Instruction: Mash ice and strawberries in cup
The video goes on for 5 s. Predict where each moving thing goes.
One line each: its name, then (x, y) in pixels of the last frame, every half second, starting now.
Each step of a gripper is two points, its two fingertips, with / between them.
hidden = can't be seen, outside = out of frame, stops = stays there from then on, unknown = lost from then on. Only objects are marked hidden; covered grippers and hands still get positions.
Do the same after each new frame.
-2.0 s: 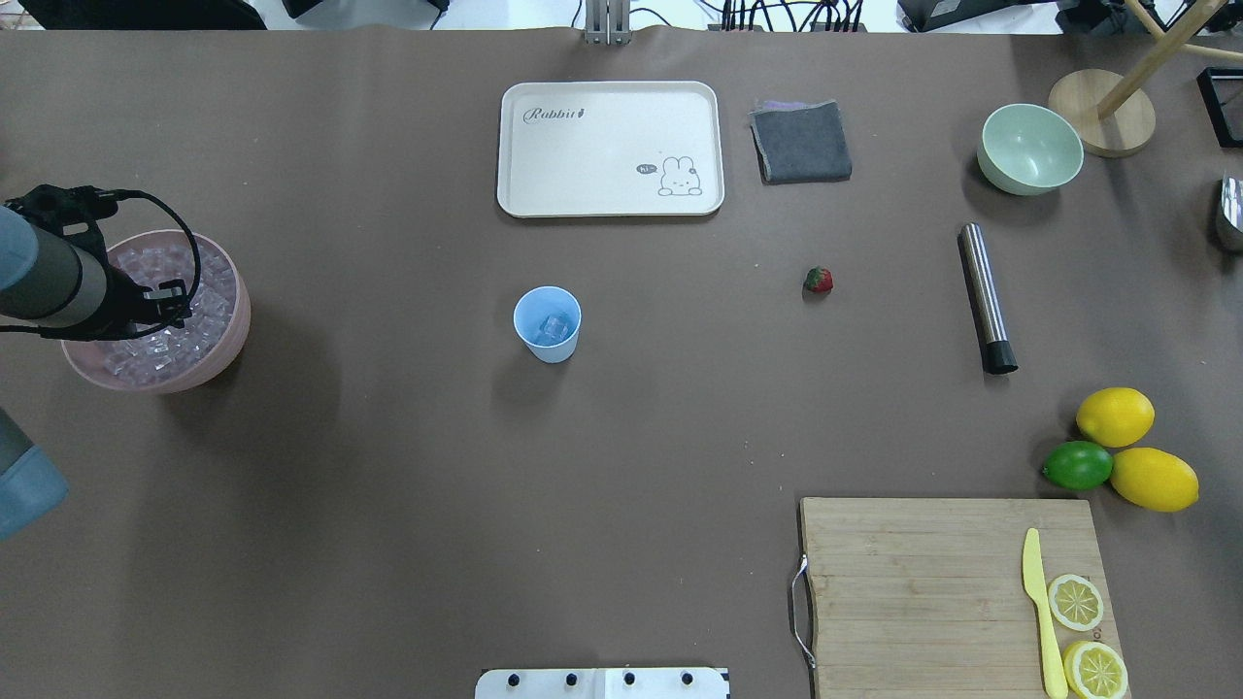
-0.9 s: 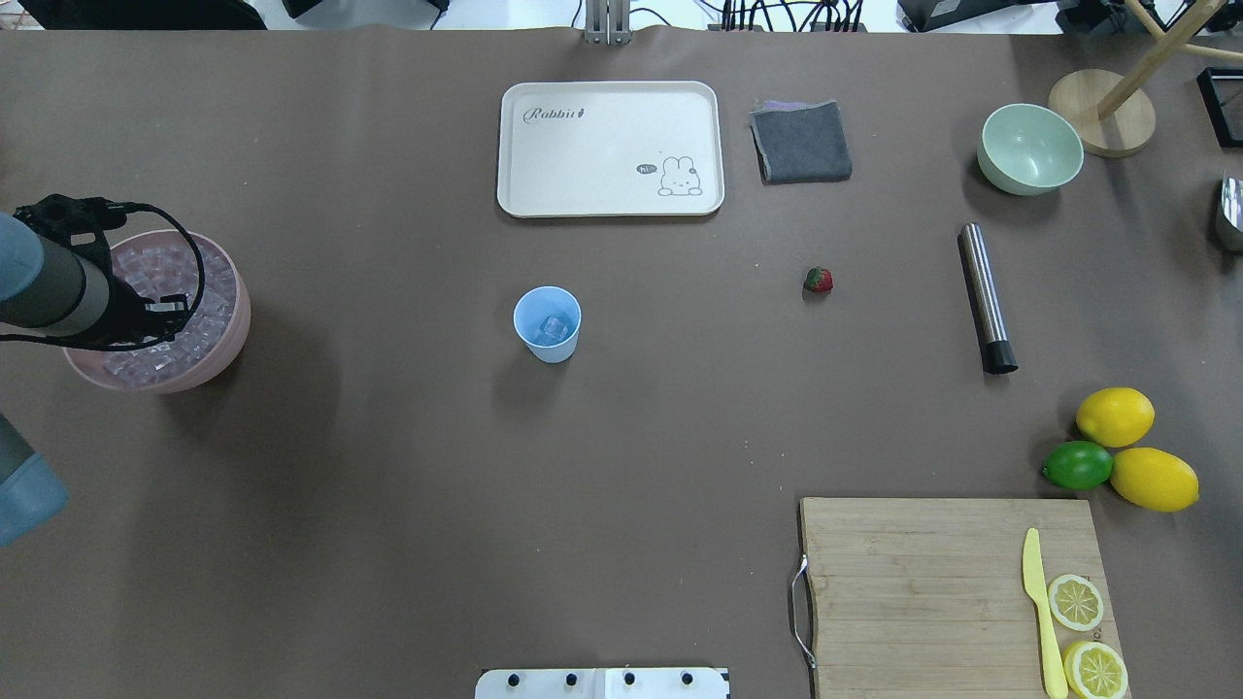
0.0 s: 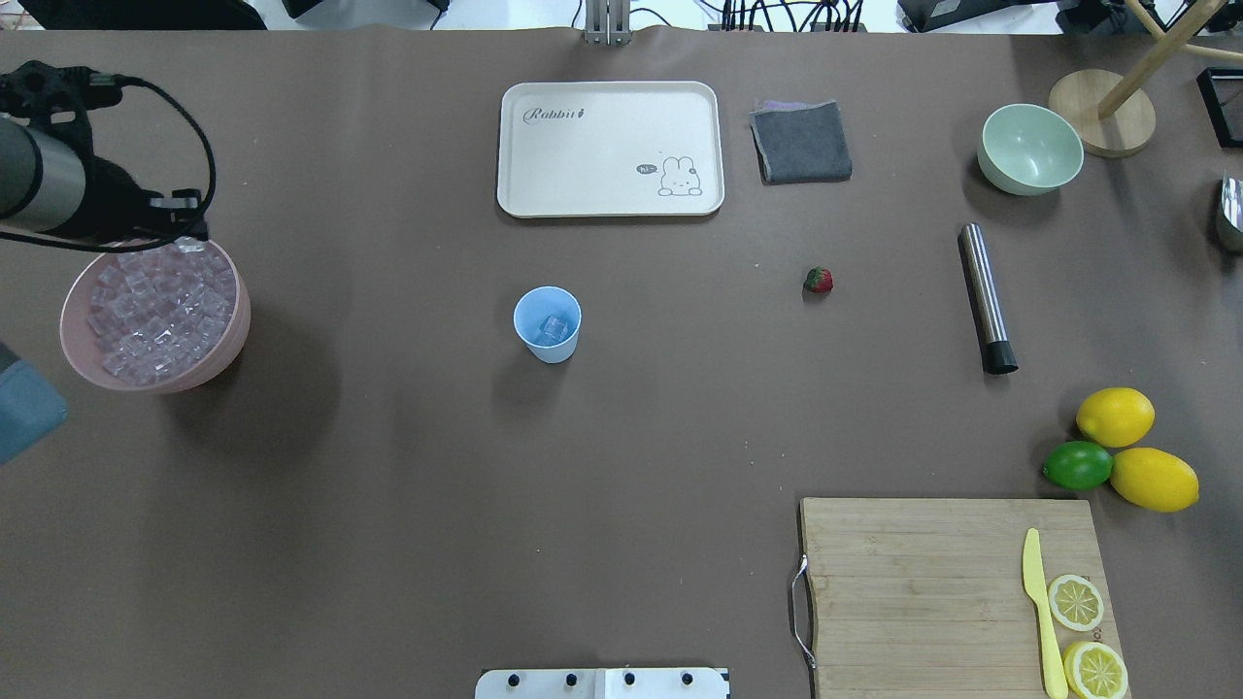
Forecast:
clear ice cube: (190, 243) (405, 244) (512, 271) (527, 289) (540, 306) (552, 322) stops
robot's left gripper: (187, 238)/(208, 235) (396, 225)/(416, 219) (507, 262)/(525, 258) (535, 292)/(553, 288) (535, 306)/(559, 302) (498, 297)/(572, 282) (410, 226)/(497, 210) (204, 115)/(298, 106) (9, 125)/(96, 123) outside/(35, 142) outside/(38, 139)
robot's right gripper: outside outside outside outside outside outside outside (1113, 195)/(1187, 166) (961, 235)/(1027, 215) (859, 248)/(923, 224) (789, 265)/(848, 237)

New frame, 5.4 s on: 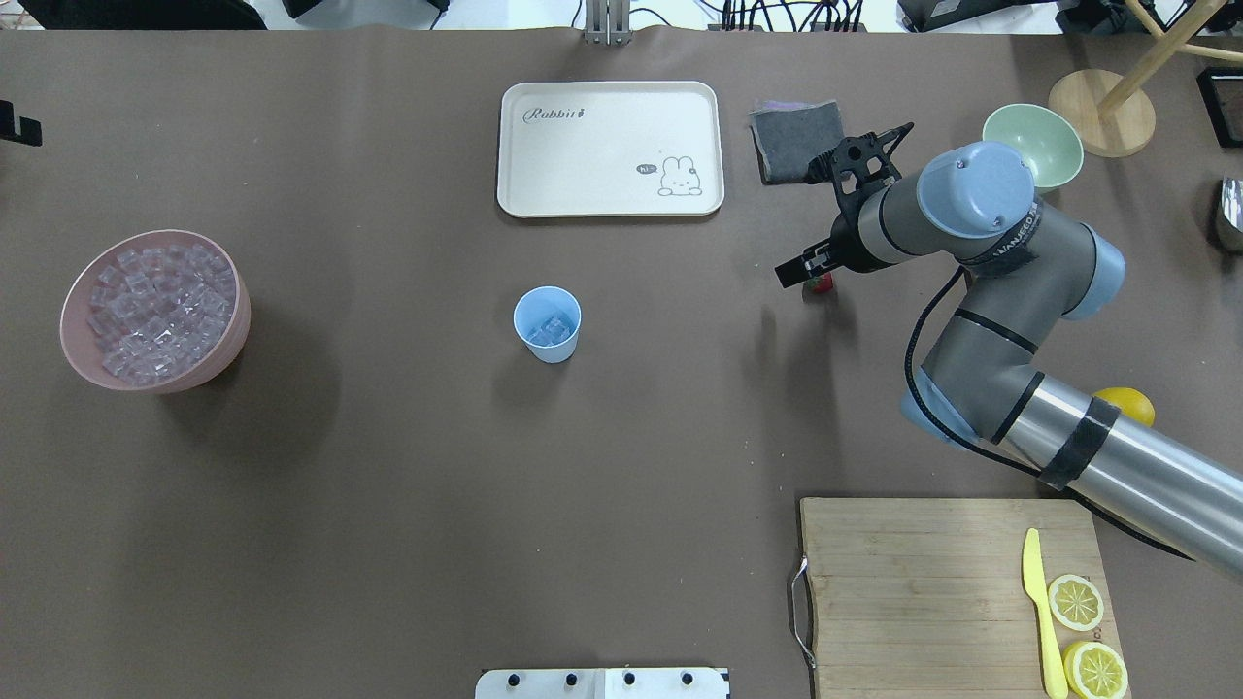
red strawberry: (818, 282) (818, 282) hidden hidden hidden hidden hidden hidden hidden (559, 326) (559, 326)
robot's left gripper: outside/(40, 135) outside/(40, 134) outside/(39, 135) outside/(37, 135) outside/(33, 136) outside/(32, 133) outside/(28, 131) outside/(21, 129) outside/(14, 129) outside outside
robot's right gripper: (782, 275)/(838, 247) (785, 285)/(840, 258) (792, 292)/(842, 268) (802, 288)/(826, 276) (785, 273)/(805, 263) (698, 226)/(720, 217) (573, 265)/(599, 258) (532, 313)/(559, 304) (524, 329)/(553, 319) (532, 320)/(604, 297) (733, 208)/(809, 202)

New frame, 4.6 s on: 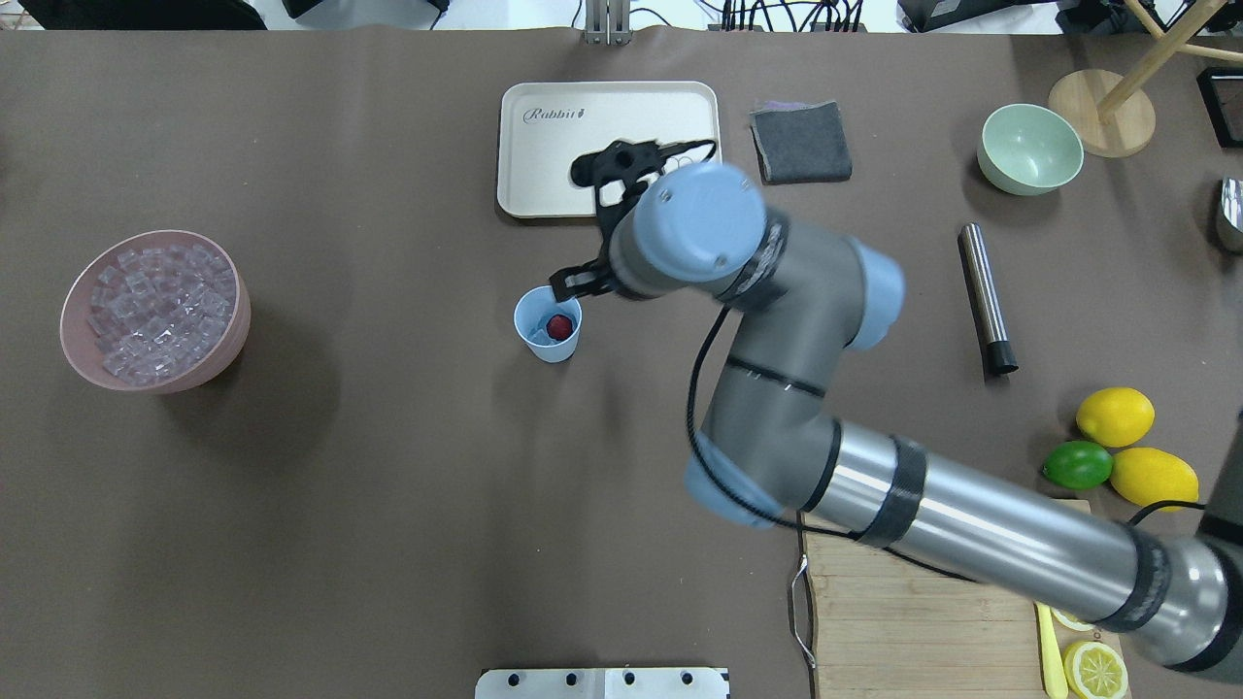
steel muddler with black tip: (987, 297) hidden (987, 297) (987, 297) (987, 297) (987, 297) (987, 297) (987, 297) (983, 293) (972, 249) (958, 177)
robot's left gripper: outside outside outside outside outside/(10, 75) outside/(19, 64) outside/(19, 64) outside/(20, 63) outside/(20, 62) outside/(18, 68) outside
robot's right gripper: (569, 292)/(642, 272) (800, 191)/(877, 190) (965, 214)/(1041, 221) (958, 240)/(1027, 244) (936, 246)/(1002, 247) (942, 249)/(1007, 247) (946, 248)/(1006, 244) (946, 247)/(1000, 244) (961, 248)/(979, 247) (965, 196)/(984, 196) (970, 99)/(991, 99)

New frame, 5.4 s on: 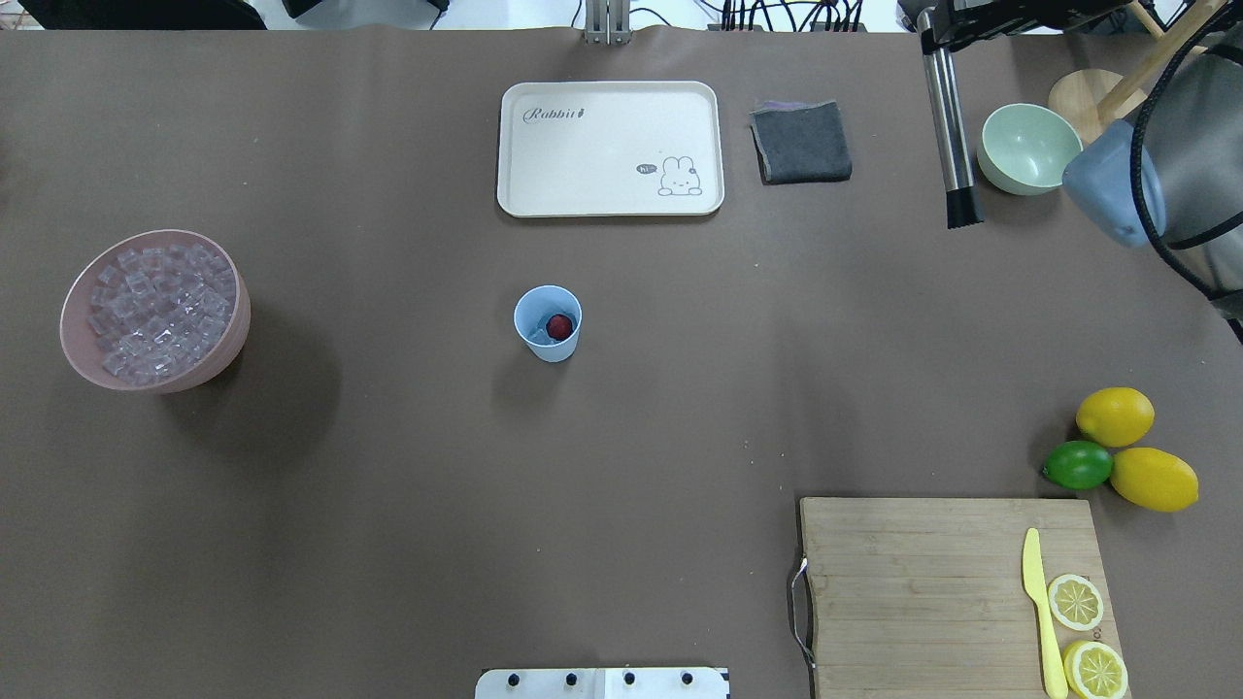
steel muddler with black tip: (948, 124) (806, 159) (682, 193) (610, 228) (538, 262) (537, 260) (538, 255) (530, 247) (531, 250) (532, 256) (535, 264)
robot's right gripper: (922, 48)/(943, 46) (770, 84)/(790, 76) (629, 144)/(650, 133) (526, 196)/(552, 186) (515, 206)/(542, 198) (506, 219)/(532, 208) (516, 209)/(540, 198) (499, 199)/(524, 188) (506, 203)/(530, 192) (508, 210)/(531, 200) (513, 222)/(535, 212)

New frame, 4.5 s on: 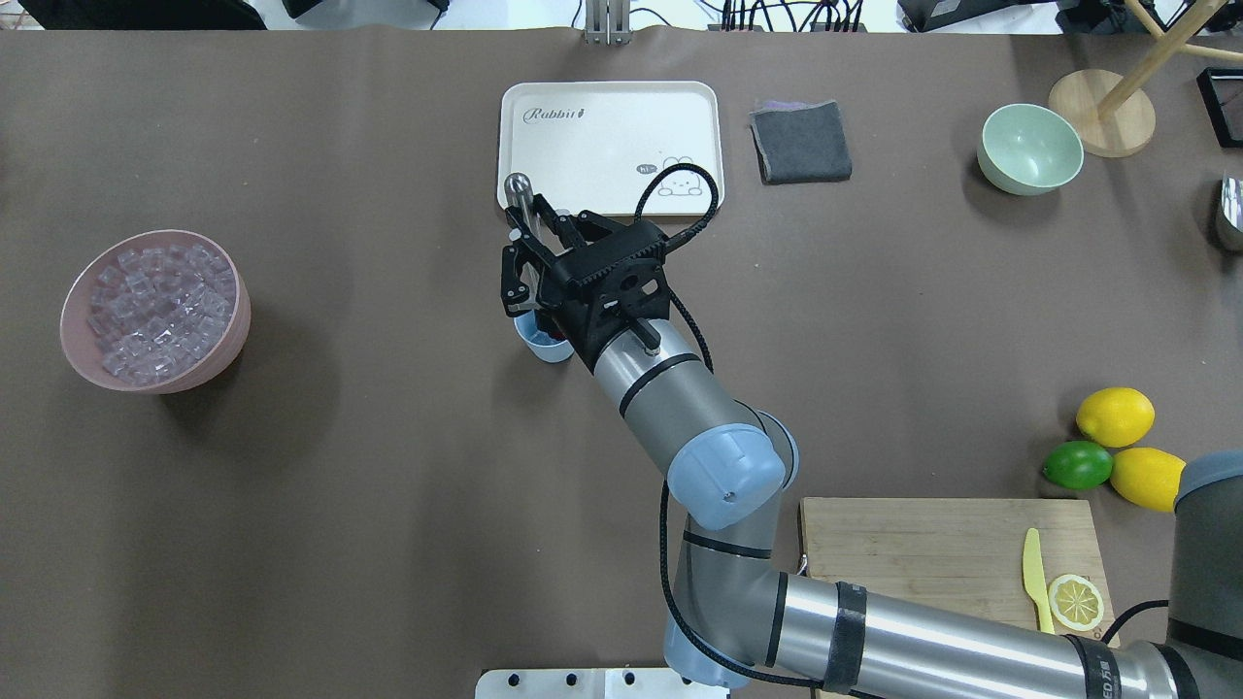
steel muddler with black tip: (532, 256) (535, 264) (528, 260) (514, 235) (514, 220) (519, 230) (530, 237) (536, 240) (538, 234) (547, 169) (558, 96)
robot's right gripper: (508, 210)/(531, 199) (513, 222)/(535, 212) (505, 219)/(527, 209) (480, 182)/(505, 172) (483, 168)/(508, 158) (487, 180)/(510, 170) (499, 189)/(521, 179) (505, 190)/(527, 180) (506, 186)/(528, 177) (493, 122)/(517, 113) (513, 19)/(538, 10)

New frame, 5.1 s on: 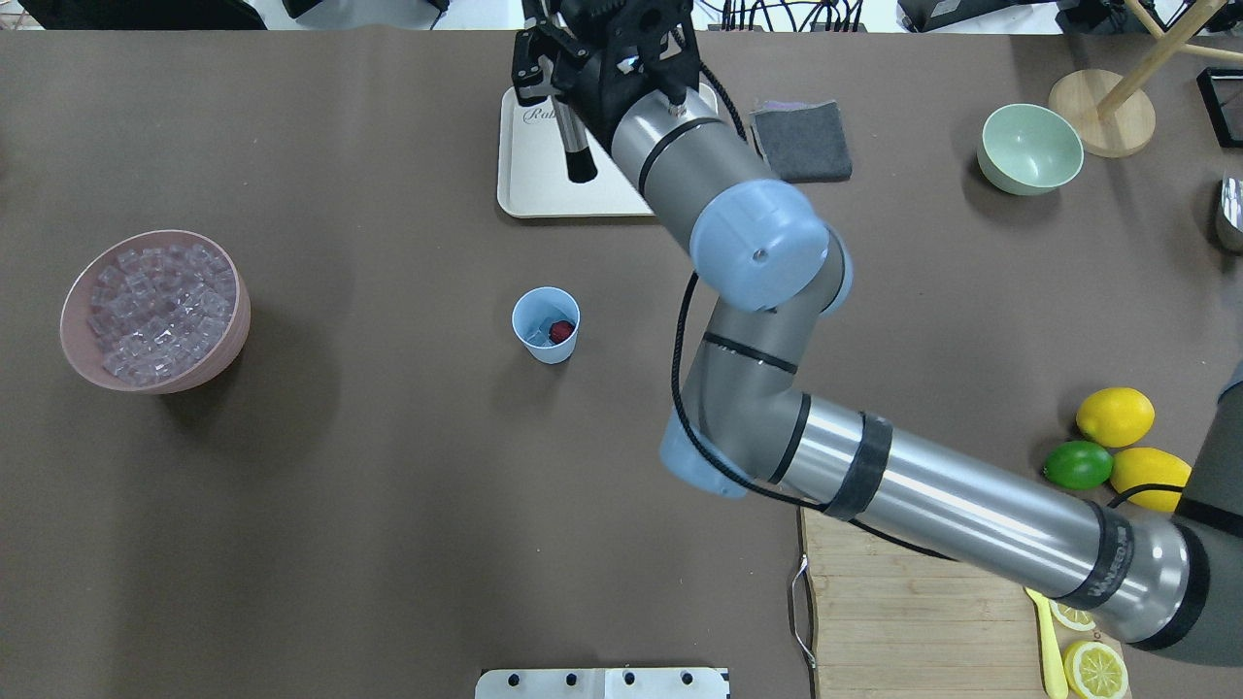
steel muddler with black tip: (559, 85) (743, 68) (942, 64) (992, 129) (986, 198) (984, 233) (1001, 252) (1018, 270) (1016, 277) (1016, 282) (1014, 289)
robot's right gripper: (528, 7)/outside outside (923, 0)/outside (985, 72)/(1007, 72) (960, 157)/(981, 157) (957, 200)/(976, 198) (986, 214)/(1006, 211) (987, 223)/(1007, 220) (985, 232)/(1005, 229) (985, 236)/(1005, 232) (984, 247)/(1004, 243)

